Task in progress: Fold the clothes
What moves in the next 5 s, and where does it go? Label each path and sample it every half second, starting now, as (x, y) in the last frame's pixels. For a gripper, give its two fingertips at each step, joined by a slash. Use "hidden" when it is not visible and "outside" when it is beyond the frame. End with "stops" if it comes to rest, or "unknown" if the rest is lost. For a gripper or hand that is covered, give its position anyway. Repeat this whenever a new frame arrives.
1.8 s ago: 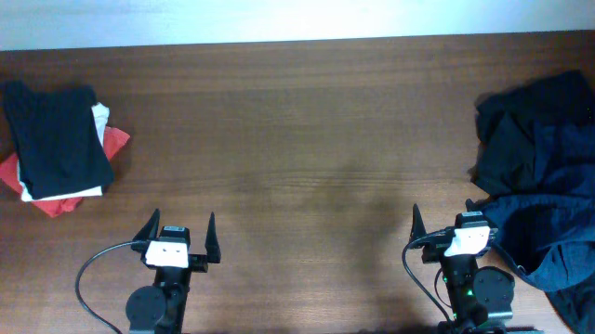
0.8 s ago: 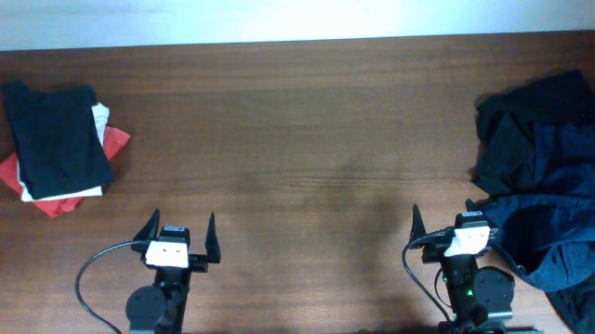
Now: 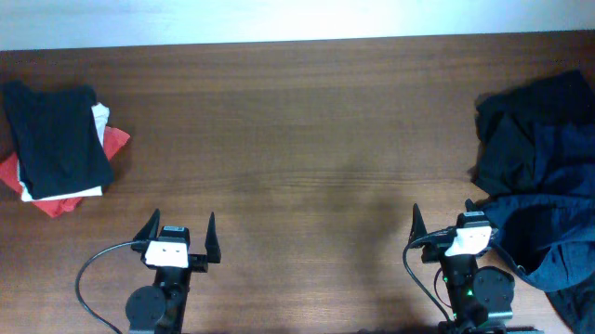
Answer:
navy blue shorts: (554, 213) (554, 213) (554, 210) (526, 180) (484, 165) (422, 170) (409, 167) (390, 157) (313, 135) (306, 129) (324, 130)
black shorts with white waistband lining: (549, 172) (549, 172) (549, 172) (538, 180) (529, 186) (520, 186) (515, 186) (497, 186) (442, 186) (442, 186) (466, 172)
robot's left gripper: (155, 210)/(207, 213) (156, 211)/(208, 214) (168, 190)/(217, 195) (168, 190)/(217, 195) (168, 190)/(217, 195) (195, 175)/(239, 184) (294, 224)/(319, 218) (245, 145)/(245, 145) (188, 139)/(225, 124) (249, 162)/(285, 157) (224, 173)/(262, 166)
robot's right gripper: (417, 205)/(466, 201) (416, 204)/(464, 201) (459, 197)/(501, 216) (465, 210)/(466, 211) (347, 177)/(348, 176) (420, 152)/(443, 152) (449, 157)/(478, 163) (451, 158)/(482, 164) (446, 168)/(474, 175) (364, 232)/(384, 231) (365, 227)/(386, 232)

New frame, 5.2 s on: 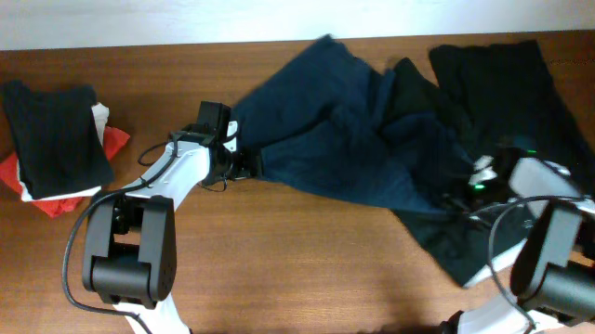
navy blue shorts: (346, 135) (338, 139) (301, 141) (289, 140) (288, 139) (279, 150) (267, 164) (255, 177) stops
black shorts with white waistband lining: (491, 158) (486, 156) (482, 156) (482, 156) (482, 156) (482, 154) (483, 153) (483, 151) (510, 155) (514, 162) (511, 163)
robot's left gripper: (223, 172)/(261, 165) (242, 161)/(242, 161) (204, 124)/(239, 110) (284, 126)/(310, 122) (283, 125)/(304, 122) (277, 142)/(277, 142) (193, 183)/(193, 183) (183, 256)/(183, 256) (186, 248)/(188, 246) (191, 233)/(193, 231) (192, 232)/(195, 230)
robot's right gripper: (435, 207)/(455, 221) (487, 211)/(509, 231) (484, 208)/(506, 229) (482, 207)/(505, 229) (482, 206)/(504, 228) (482, 206)/(504, 228) (463, 186)/(484, 204) (365, 145)/(390, 139) (457, 144)/(487, 154) (436, 180)/(461, 204) (377, 262)/(400, 287)

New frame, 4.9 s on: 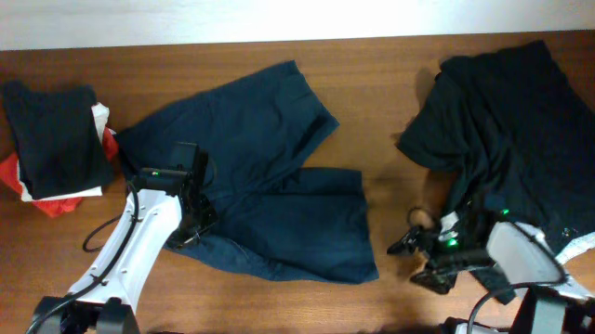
navy blue shorts: (253, 180) (251, 178) (284, 171) (284, 165) (285, 158) (285, 152) (285, 152) (291, 159) (301, 171) (319, 187) (321, 182)
robot's left gripper: (192, 232)/(195, 230) (192, 232)/(195, 230) (207, 240)/(238, 223) (226, 269)/(257, 246) (237, 212)/(252, 198) (189, 240)/(213, 220) (216, 260)/(231, 237) (201, 235)/(205, 232) (181, 237)/(185, 233) (212, 220)/(228, 207) (226, 184)/(226, 184)
robot's right gripper: (388, 252)/(409, 278) (364, 264)/(364, 265) (430, 217)/(430, 217) (430, 217)/(431, 217) (426, 218)/(427, 218) (411, 208)/(412, 209) (411, 208)/(414, 209) (425, 202)/(426, 202) (452, 128)/(452, 129) (429, 141)/(429, 141) (444, 160)/(445, 160)

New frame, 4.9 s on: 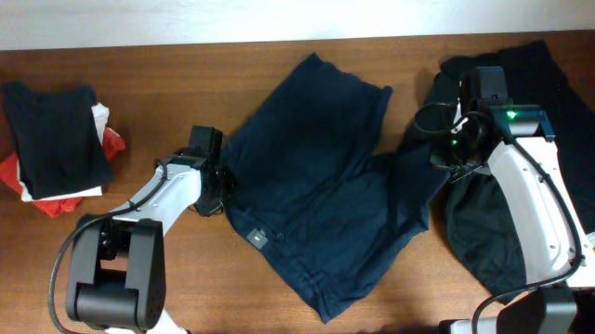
navy blue shorts: (325, 188) (301, 157) (290, 145) (288, 146) (285, 154) (280, 166) (274, 178) (272, 186) (272, 186) (272, 186) (278, 171)
robot's left gripper: (226, 196)/(227, 196) (178, 121)/(195, 112) (212, 229)/(253, 206) (239, 273)/(262, 238) (244, 251)/(245, 249) (211, 243)/(211, 243) (177, 243)/(177, 243) (183, 232)/(183, 232) (183, 233)/(183, 233) (183, 233)/(183, 233) (165, 232)/(165, 232)
robot's right gripper: (444, 159)/(444, 159) (426, 158)/(426, 158) (425, 164)/(428, 164) (426, 164)/(429, 165) (426, 164)/(429, 165) (434, 174)/(434, 174) (436, 123)/(441, 124) (393, 206)/(415, 210) (380, 202)/(400, 209) (380, 197)/(398, 210) (398, 145)/(398, 146)

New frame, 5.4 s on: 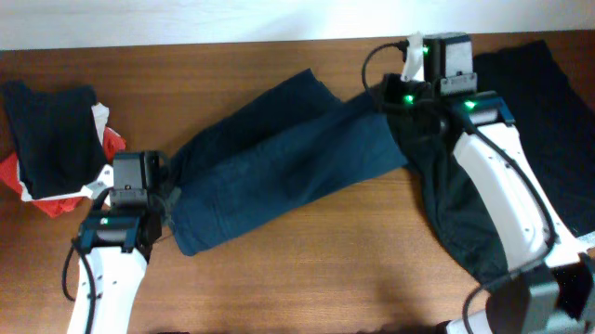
navy blue shorts: (283, 160) (274, 152) (268, 148) (266, 152) (258, 170) (233, 177) (258, 180) (279, 175) (301, 169) (319, 166) (322, 169)
robot's left gripper: (152, 196)/(152, 196) (145, 145)/(145, 145) (142, 208)/(170, 173) (176, 190)/(186, 182) (172, 185)/(172, 185) (167, 168)/(167, 168) (201, 158)/(201, 158) (288, 144)/(288, 144) (284, 140)/(284, 140) (330, 142)/(332, 142) (282, 110)/(302, 105)
robot's right gripper: (374, 88)/(374, 88) (343, 58)/(343, 58) (337, 116)/(364, 116) (352, 136)/(376, 137) (312, 163)/(318, 160) (232, 230)/(237, 226) (331, 167)/(339, 165) (330, 182)/(338, 179) (367, 166)/(375, 166) (366, 181)/(374, 181) (426, 131)/(439, 133)

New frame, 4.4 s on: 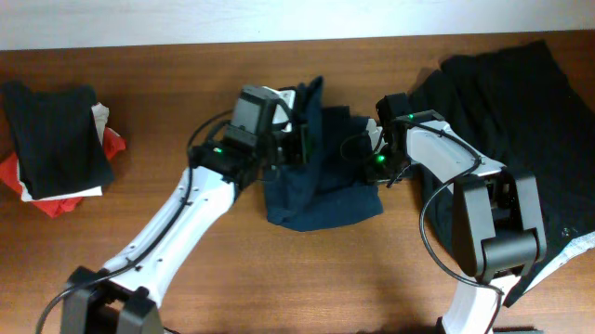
navy blue shorts: (319, 165) (321, 168) (321, 175) (309, 191) (285, 182) (180, 149) (74, 116) (54, 128) (51, 142) stops
robot's left gripper: (315, 135)/(317, 135) (304, 117)/(323, 114) (267, 165)/(289, 160) (258, 207)/(283, 202) (252, 144)/(284, 149) (262, 146)/(263, 146) (34, 91)/(34, 91) outside outside/(16, 102) (168, 165)/(213, 157) (147, 188)/(199, 186)
robot's right gripper: (366, 181)/(374, 181) (425, 147)/(435, 148) (342, 198)/(357, 196) (368, 168)/(386, 166) (367, 179)/(385, 177) (374, 181)/(391, 180) (405, 165)/(424, 166) (405, 167)/(424, 168) (402, 167)/(428, 169) (385, 194)/(428, 199) (407, 186)/(455, 186)

